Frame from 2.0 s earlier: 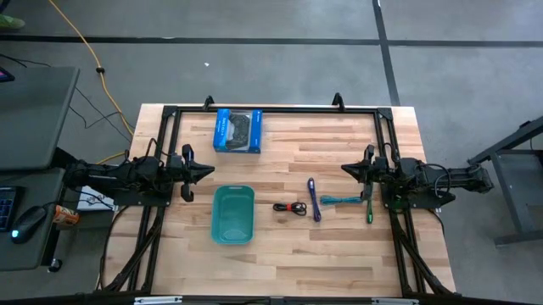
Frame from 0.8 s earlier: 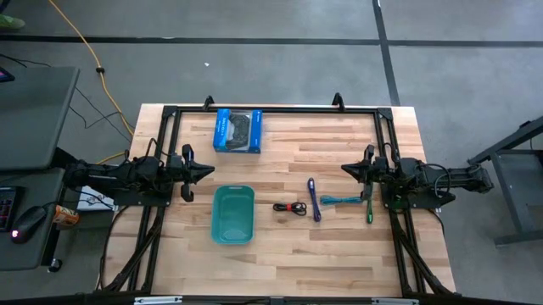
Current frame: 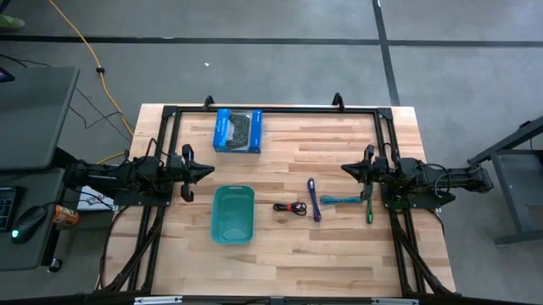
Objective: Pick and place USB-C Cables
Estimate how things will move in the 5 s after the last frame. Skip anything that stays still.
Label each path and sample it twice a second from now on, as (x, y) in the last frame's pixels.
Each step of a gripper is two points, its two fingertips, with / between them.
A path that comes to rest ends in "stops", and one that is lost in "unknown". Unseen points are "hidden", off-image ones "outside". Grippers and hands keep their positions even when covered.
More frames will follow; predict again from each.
robot's left gripper: (214, 169)/(214, 170) (214, 169)/(214, 170) (214, 169)/(214, 170) (214, 169)/(214, 170) (212, 164)/(212, 164) (190, 148)/(190, 148) (191, 139)/(191, 139) (194, 135)/(195, 146) (197, 135)/(198, 149) (233, 153)/(234, 168) (253, 153)/(253, 168)

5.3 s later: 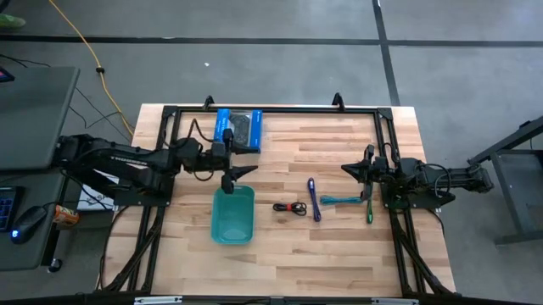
robot's right gripper: (341, 167)/(341, 167) (341, 167)/(341, 167) (341, 167)/(341, 167) (341, 170)/(341, 164) (348, 164)/(348, 152) (361, 144)/(363, 131) (341, 156)/(344, 142) (338, 184)/(341, 172) (340, 200)/(342, 189) (343, 206)/(343, 194) (342, 207)/(343, 194)

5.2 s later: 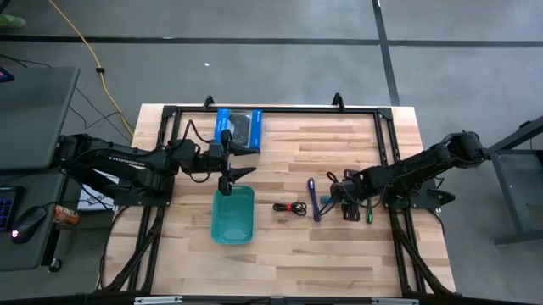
teal coiled cable: (342, 200) (342, 200) (342, 200) (342, 200) (342, 200) (342, 201) (342, 202) (335, 196) (327, 194) (323, 187) (318, 169)
robot's right gripper: (342, 207)/(342, 194) (338, 208)/(338, 196) (340, 209)/(340, 197) (340, 209)/(341, 199) (341, 206)/(341, 203) (341, 206)/(341, 204) (335, 206)/(335, 204) (333, 197)/(333, 196) (324, 197)/(324, 196) (319, 190)/(319, 188) (316, 166)/(316, 164)

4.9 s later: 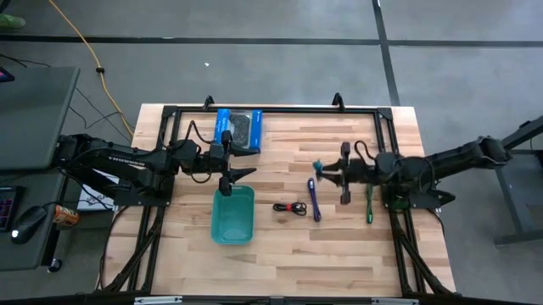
teal coiled cable: (318, 171) (317, 163) (305, 164) (289, 163) (285, 164) stops
robot's left gripper: (256, 154)/(257, 169) (256, 154)/(256, 169) (262, 154)/(262, 168) (281, 156)/(282, 170) (288, 163)/(288, 177) (290, 161)/(291, 175) (291, 162)/(292, 172) (291, 168)/(291, 168) stops
robot's right gripper: (316, 171)/(316, 170) (315, 164)/(315, 162) (302, 166)/(302, 164) (285, 164)/(285, 163) (281, 166)/(280, 165) (281, 166)/(281, 165) (281, 167)/(280, 166) (281, 167)/(280, 165) (281, 167)/(280, 165) (280, 170)/(280, 159) (280, 169)/(280, 156)

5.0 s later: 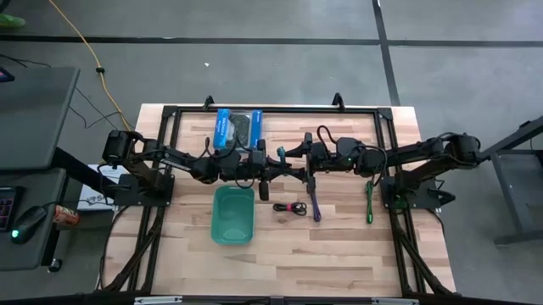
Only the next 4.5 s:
teal coiled cable: (283, 162) (282, 162) (252, 150) (232, 150) (232, 157) (234, 188) (236, 216) (238, 222) (237, 219) (236, 218)
robot's left gripper: (291, 168)/(291, 168) (289, 167)/(289, 167) (261, 155)/(261, 156) (241, 155)/(241, 155) (242, 159)/(242, 159) (241, 189)/(241, 189) (235, 216)/(235, 216) (236, 213)/(236, 213) (232, 210)/(232, 210) (232, 210)/(232, 210)
robot's right gripper: (280, 169)/(280, 156) (284, 168)/(284, 154) (312, 158)/(314, 145) (321, 158)/(322, 145) stops

